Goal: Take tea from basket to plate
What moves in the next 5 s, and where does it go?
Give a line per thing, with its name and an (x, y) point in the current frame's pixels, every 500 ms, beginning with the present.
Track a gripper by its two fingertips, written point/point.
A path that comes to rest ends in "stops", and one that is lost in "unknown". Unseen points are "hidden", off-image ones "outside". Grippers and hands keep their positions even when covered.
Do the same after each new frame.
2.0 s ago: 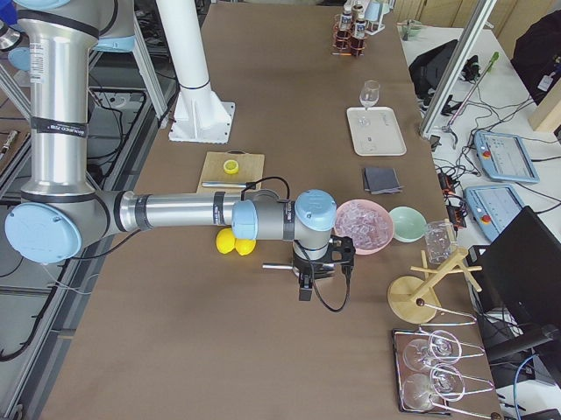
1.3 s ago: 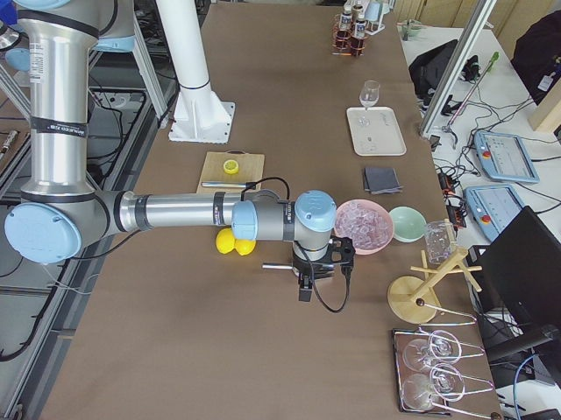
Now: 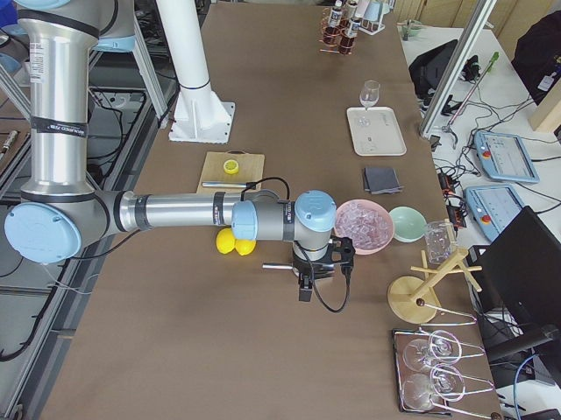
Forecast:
copper wire basket: (338, 30) (322, 49) (310, 68) (305, 83) (300, 92) (295, 102) (292, 108) stops
tea bottle: (349, 34) (334, 54) (324, 73) (319, 88) (313, 98) (307, 109) (303, 115) stops
tea bottle: (332, 24) (315, 44) (302, 62) (296, 77) (291, 86) (286, 95) (283, 101) stops
tea bottle: (347, 18) (330, 36) (319, 54) (317, 68) (313, 77) (308, 86) (306, 91) stops
robot's left gripper: outside (326, 10)/(330, 10) (313, 31)/(318, 32) (305, 40)/(310, 41) (292, 57)/(297, 57) (294, 64)/(299, 65) stops
robot's right gripper: (305, 267)/(304, 297) (305, 267)/(304, 297) (304, 267)/(303, 297) (305, 268)/(304, 298) (306, 261)/(306, 290) (308, 234)/(312, 262) (313, 213)/(323, 239) (313, 190)/(331, 211) (306, 162)/(326, 178) (299, 136)/(320, 147) (292, 109)/(313, 118)

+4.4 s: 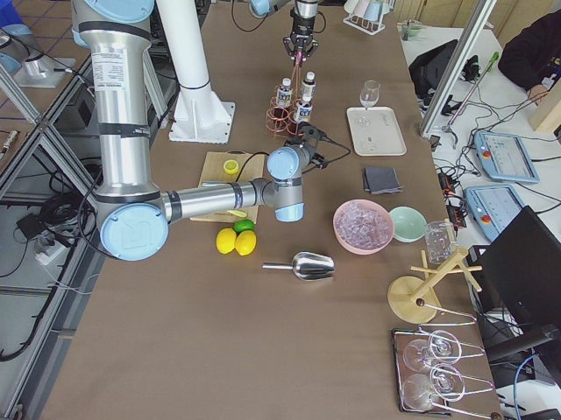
tea bottle: (302, 117) (301, 118) (301, 118) (301, 118) (302, 118) (303, 117) (305, 116) (306, 115) (306, 112) (307, 110) (312, 109)
robot's right gripper: (300, 142)/(322, 154) (293, 112)/(313, 122) (292, 99)/(312, 109) (294, 93)/(313, 103) (293, 93)/(311, 103) (294, 93)/(312, 103) (299, 89)/(316, 99) (303, 91)/(320, 101) (313, 95)/(319, 99) (315, 93)/(321, 97) (311, 81)/(317, 85)

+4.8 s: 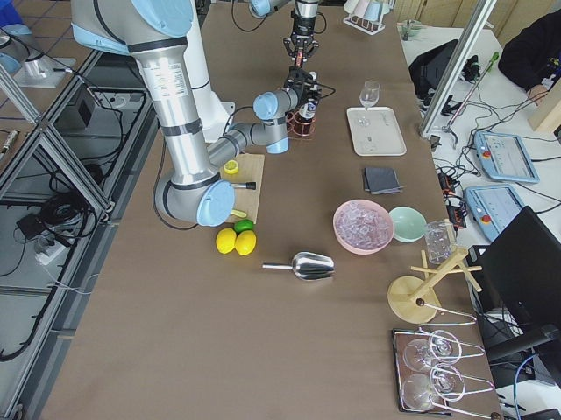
copper wire basket: (295, 110) (302, 100) (309, 89) (317, 79) (333, 63) (349, 47) (356, 40) (362, 33) (366, 32) stops
tea bottle: (307, 108) (320, 111) (333, 113) (347, 115) (368, 116) (389, 118) (383, 122) (375, 127) stops
tea bottle: hidden hidden hidden (308, 72) (324, 57) (341, 41) (348, 34) (355, 27) (360, 27) stops
tea bottle: (309, 94) (315, 84) (322, 75) (329, 66) (343, 51) (358, 37) (364, 29) (370, 22) stops
robot's left gripper: (297, 69)/(302, 70) (297, 69)/(301, 70) (302, 64)/(307, 64) (321, 36)/(326, 36) (335, 19)/(340, 18) (354, 3)/(358, 3) outside outside outside outside outside
robot's right gripper: (314, 88)/(320, 92) (312, 73)/(318, 77) (329, 74)/(336, 78) (356, 86)/(363, 90) (391, 88)/(398, 92) (399, 91)/(405, 95) (387, 99)/(393, 103) (381, 104)/(386, 108) (377, 102)/(385, 109) (368, 93)/(383, 105) (353, 97)/(370, 109)

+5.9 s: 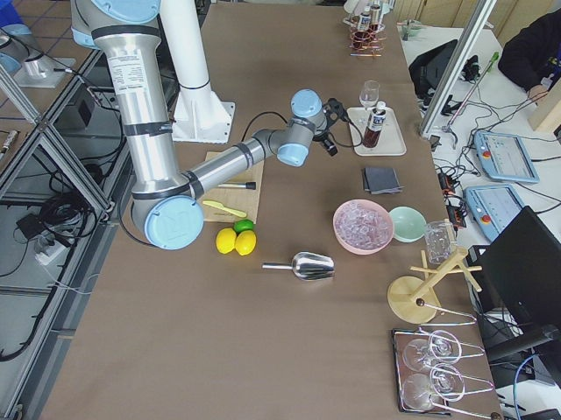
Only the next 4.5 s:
robot's right gripper: (317, 134)/(332, 151) (306, 183)/(315, 204) (299, 232)/(304, 256) (292, 262)/(292, 290) (292, 266)/(291, 294) stops

